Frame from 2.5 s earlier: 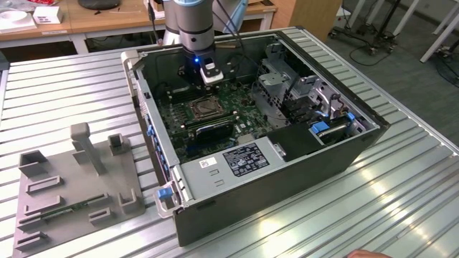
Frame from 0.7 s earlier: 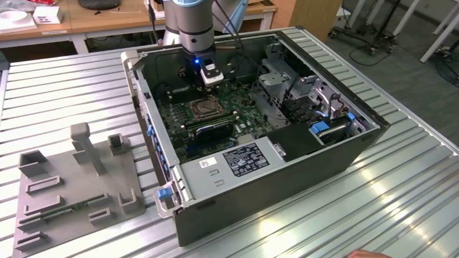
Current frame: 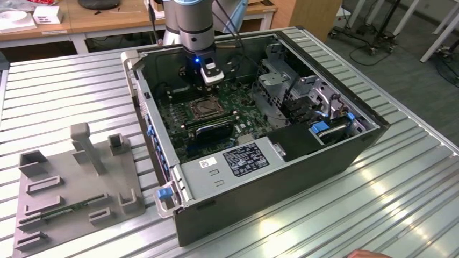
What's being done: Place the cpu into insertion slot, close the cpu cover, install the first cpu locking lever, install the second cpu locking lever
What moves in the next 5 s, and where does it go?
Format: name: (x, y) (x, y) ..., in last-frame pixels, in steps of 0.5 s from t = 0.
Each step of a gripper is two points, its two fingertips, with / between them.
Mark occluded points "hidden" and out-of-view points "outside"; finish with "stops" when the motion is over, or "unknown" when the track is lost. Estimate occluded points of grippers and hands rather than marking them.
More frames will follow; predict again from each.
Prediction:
gripper: (207, 96)/(207, 96) (207, 94)/(207, 94) (207, 91)/(207, 91) (208, 88)/(207, 88) (208, 87)/(207, 87) (207, 87)/(207, 87) (203, 88)/(203, 88) stops

